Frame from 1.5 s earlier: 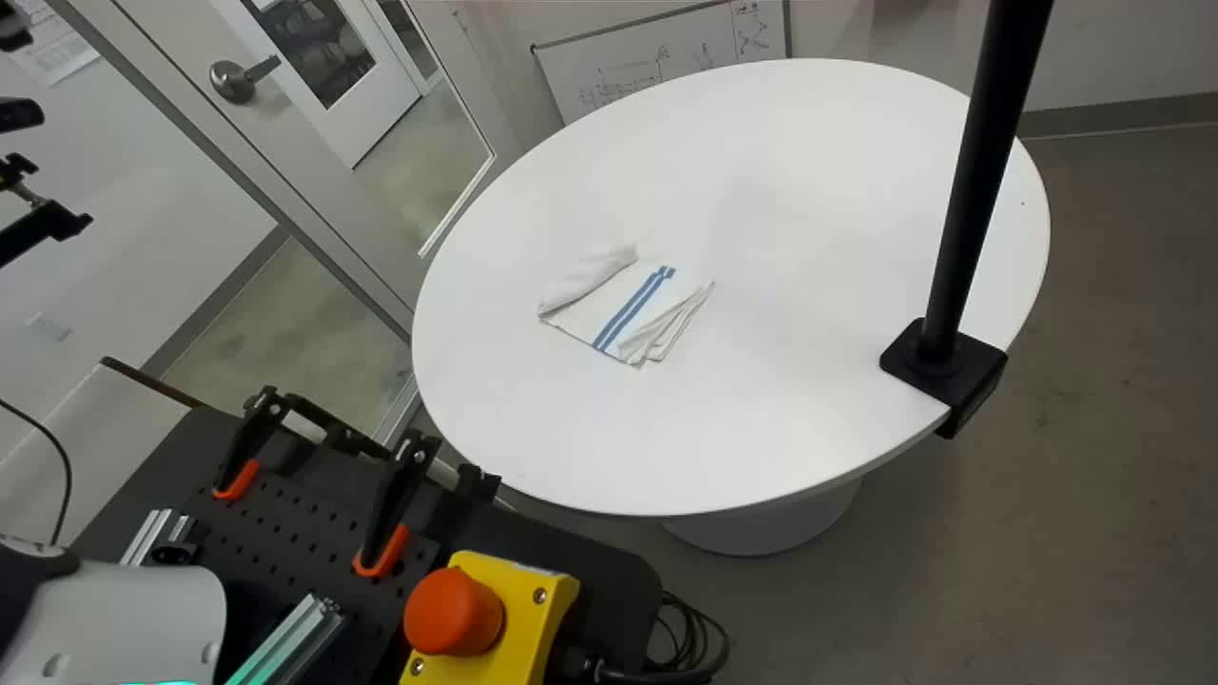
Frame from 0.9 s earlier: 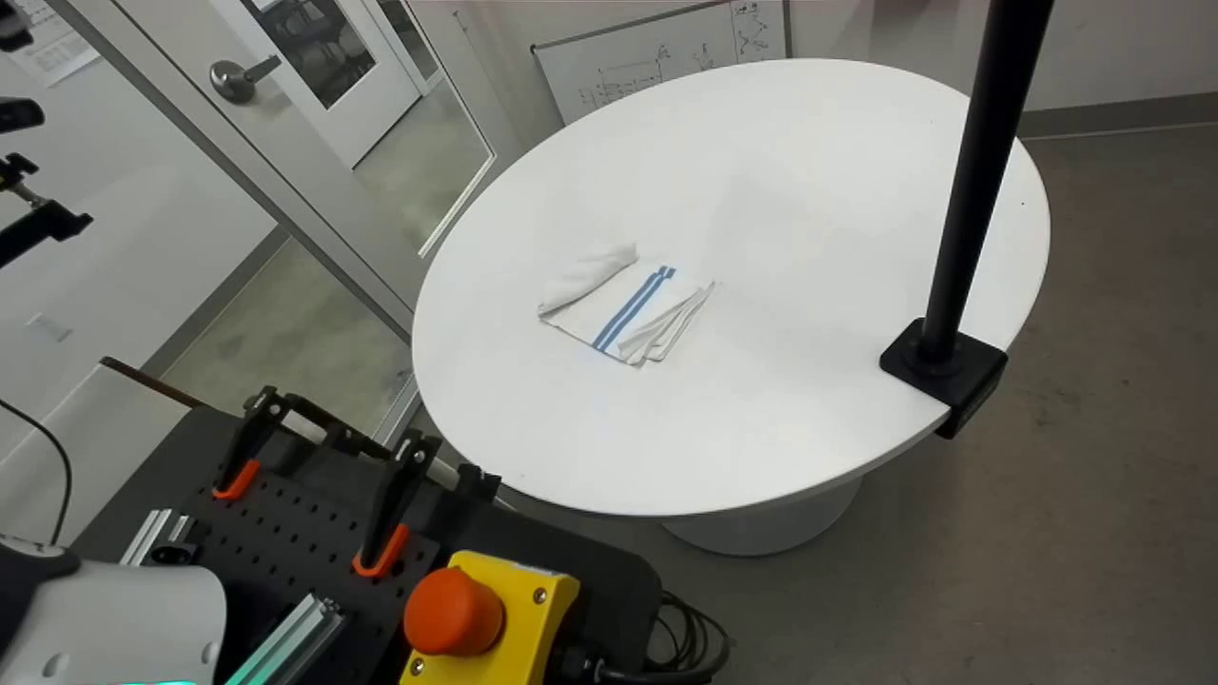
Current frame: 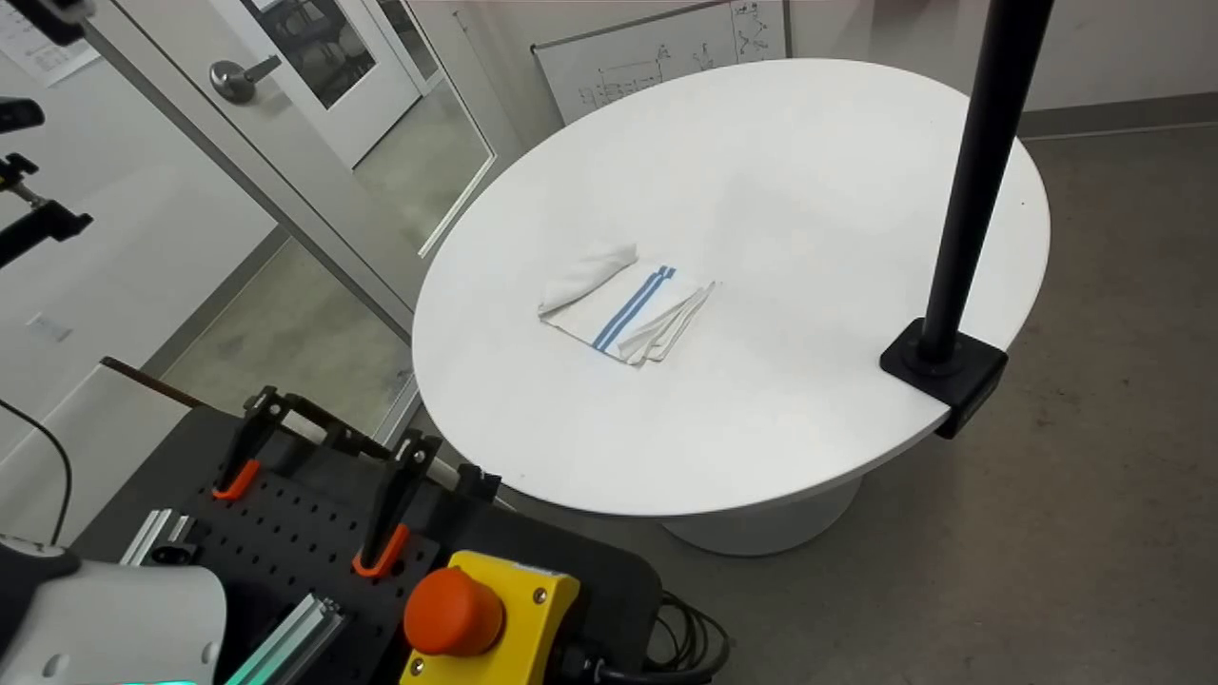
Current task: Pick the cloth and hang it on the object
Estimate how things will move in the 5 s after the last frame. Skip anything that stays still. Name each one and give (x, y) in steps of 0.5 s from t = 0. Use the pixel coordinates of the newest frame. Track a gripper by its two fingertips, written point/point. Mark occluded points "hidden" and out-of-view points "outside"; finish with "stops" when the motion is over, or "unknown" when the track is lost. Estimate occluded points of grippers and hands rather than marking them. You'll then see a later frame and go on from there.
gripper: (91, 15)/(83, 38) (266, 87)/(243, 102) (388, 165)/(359, 176) (473, 215)/(432, 217) (482, 212)/(439, 213) (494, 277)/(447, 266) (575, 283)/(516, 272) (613, 274)/(554, 270) (643, 299)/(589, 293) (659, 324)/(609, 313) (667, 337)/(619, 325)

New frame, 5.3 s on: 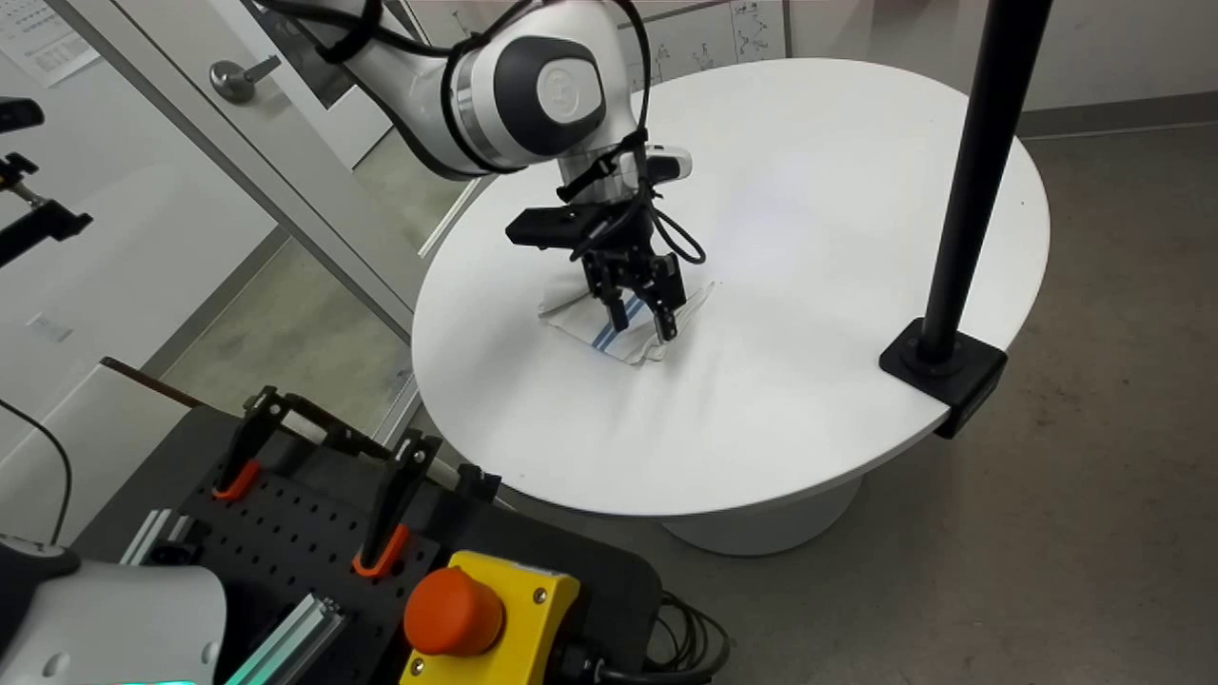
white cloth with blue stripes: (624, 306) (624, 306) (625, 306) (627, 306) (632, 304) (648, 300) (655, 276) (643, 229) (629, 197) (632, 196) (648, 196)
gripper: (668, 342)/(625, 330) (664, 338)/(620, 328) (653, 344)/(635, 340) (649, 343)/(647, 342) (649, 332)/(648, 331) (630, 279)/(628, 279) (591, 219)/(589, 219) (567, 136)/(564, 136) (541, 37)/(538, 39) outside outside

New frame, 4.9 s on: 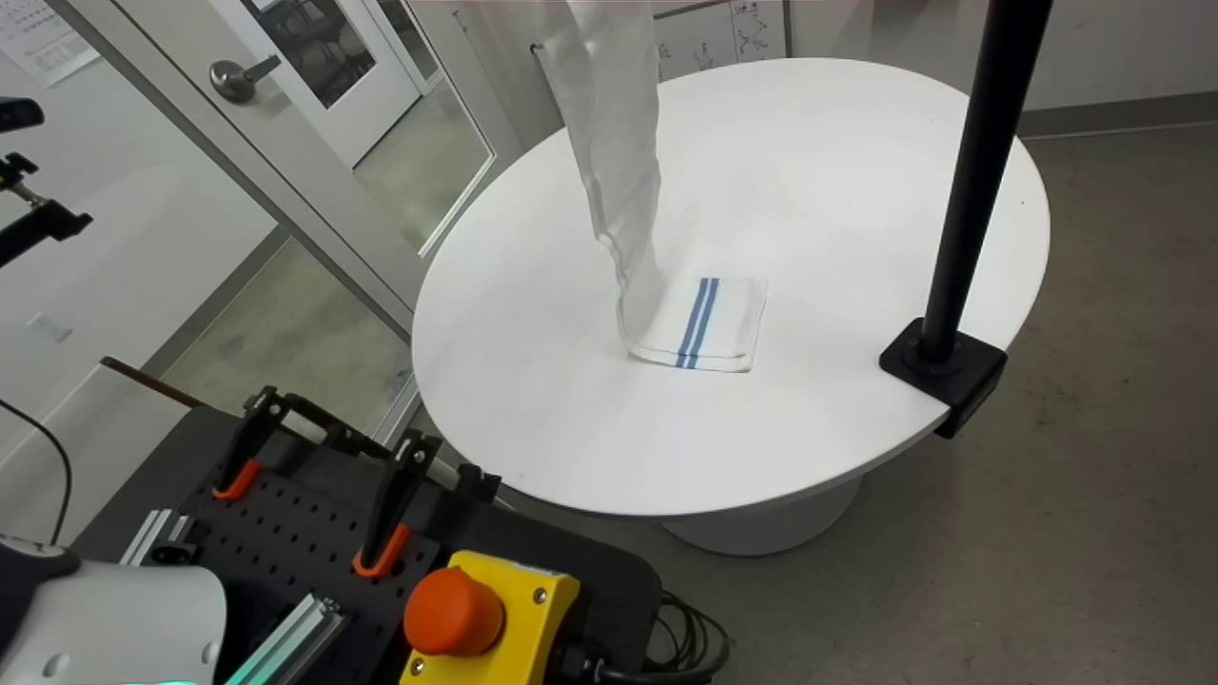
white cloth with blue stripes: (643, 198) (680, 185) (727, 183) (799, 156) (807, 141) (807, 145) (809, 154) (811, 164) stops

